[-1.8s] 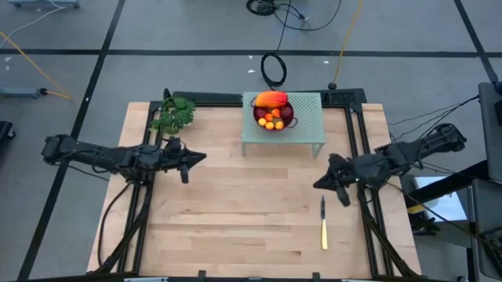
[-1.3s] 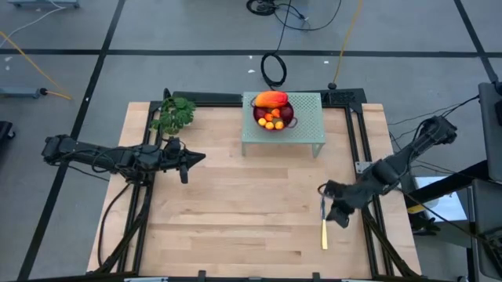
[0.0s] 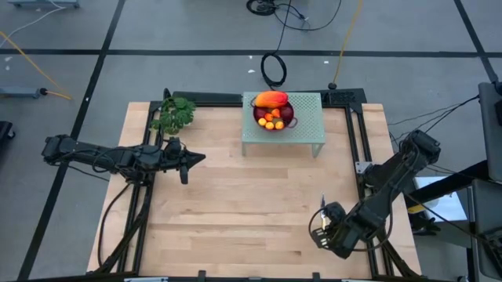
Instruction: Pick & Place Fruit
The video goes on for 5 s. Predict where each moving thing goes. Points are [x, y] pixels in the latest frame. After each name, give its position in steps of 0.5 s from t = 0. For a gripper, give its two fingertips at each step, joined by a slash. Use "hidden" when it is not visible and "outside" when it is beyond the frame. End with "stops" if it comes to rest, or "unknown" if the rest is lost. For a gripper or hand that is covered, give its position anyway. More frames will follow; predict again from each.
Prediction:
knife with cream handle: [324, 223] [324, 223] [324, 223] [324, 223] [324, 223] [324, 223] [324, 223] [324, 223] [324, 223] [323, 221] [316, 217]
robot's right gripper: [329, 238]/[329, 238] [330, 238]/[331, 237] [326, 237]/[335, 233] [318, 238]/[328, 237] [320, 237]/[329, 236] [317, 239]/[326, 238] [318, 239]/[327, 239] [319, 237]/[329, 237] stops

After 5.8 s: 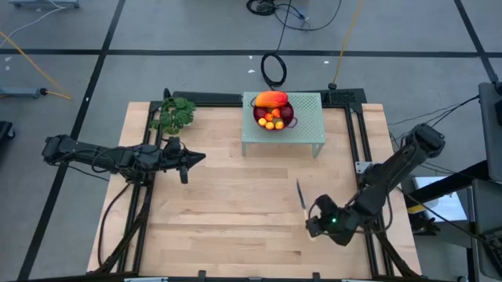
knife with cream handle: [305, 211] [302, 191] [312, 164] [316, 144] [321, 124] [318, 119] [314, 119] [312, 118] [307, 117] stops
robot's right gripper: [307, 229]/[309, 228] [302, 209]/[304, 208] [311, 180]/[312, 180] [317, 157]/[319, 157] [319, 138]/[321, 137] [318, 130]/[321, 130] [312, 132]/[314, 132] [309, 129]/[312, 130] [305, 128]/[308, 128] stops

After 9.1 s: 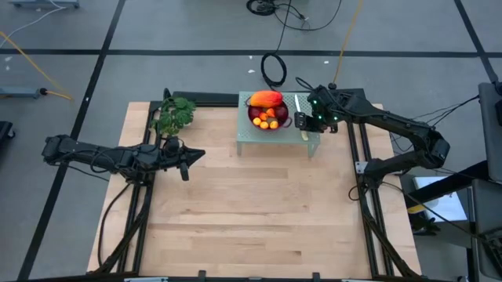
robot's right gripper: [299, 127]/[302, 128] [298, 128]/[303, 129] [299, 126]/[305, 127] [303, 122]/[309, 122] [308, 129]/[313, 128] [306, 133]/[306, 133] [306, 132]/[306, 132] [302, 136]/[302, 136] [314, 135]/[314, 135] [329, 122]/[329, 122] [332, 128]/[332, 128]

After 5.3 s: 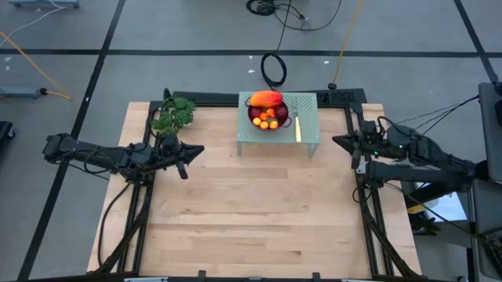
robot's left gripper: [204, 147]/[205, 148] [204, 147]/[205, 147] [204, 147]/[205, 147] [204, 147]/[205, 147] [192, 148]/[192, 149] [191, 155]/[191, 155] [194, 160]/[194, 160] stops
robot's right gripper: [333, 136]/[333, 136] [339, 139]/[339, 139] [329, 146]/[329, 146] [322, 151]/[322, 151] stops

